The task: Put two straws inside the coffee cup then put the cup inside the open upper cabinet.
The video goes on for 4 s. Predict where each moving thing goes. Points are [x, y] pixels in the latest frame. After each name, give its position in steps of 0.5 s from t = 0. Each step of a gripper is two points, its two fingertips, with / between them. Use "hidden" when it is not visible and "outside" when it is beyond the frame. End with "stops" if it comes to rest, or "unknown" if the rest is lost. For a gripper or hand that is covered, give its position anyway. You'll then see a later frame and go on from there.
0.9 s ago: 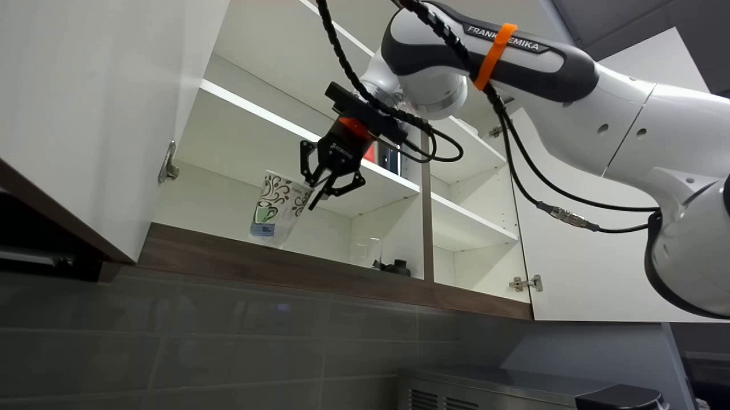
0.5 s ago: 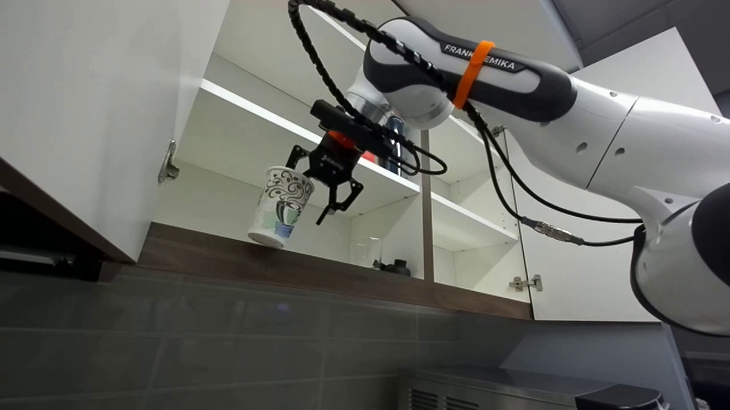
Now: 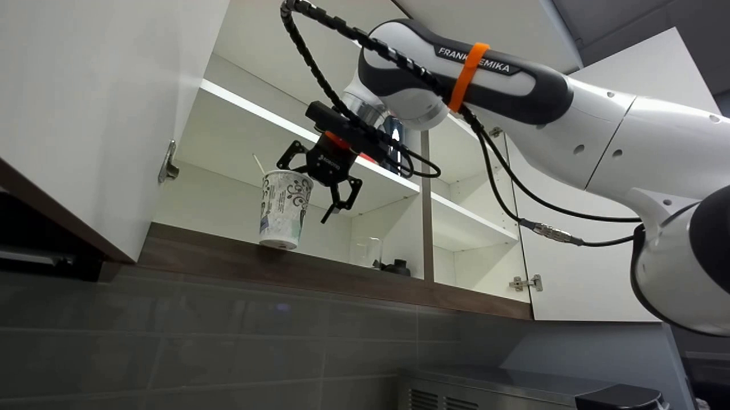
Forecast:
patterned paper coffee cup: [283, 210] [280, 210] [279, 211] [268, 204] [264, 208] [260, 212] stops
gripper: [322, 222]/[282, 198] [313, 227]/[285, 212] [302, 216]/[299, 214] [292, 206]/[291, 205] [300, 215]/[276, 202] [307, 209]/[267, 184] [319, 195]/[281, 169] [362, 188]/[321, 167] [395, 187]/[356, 169]

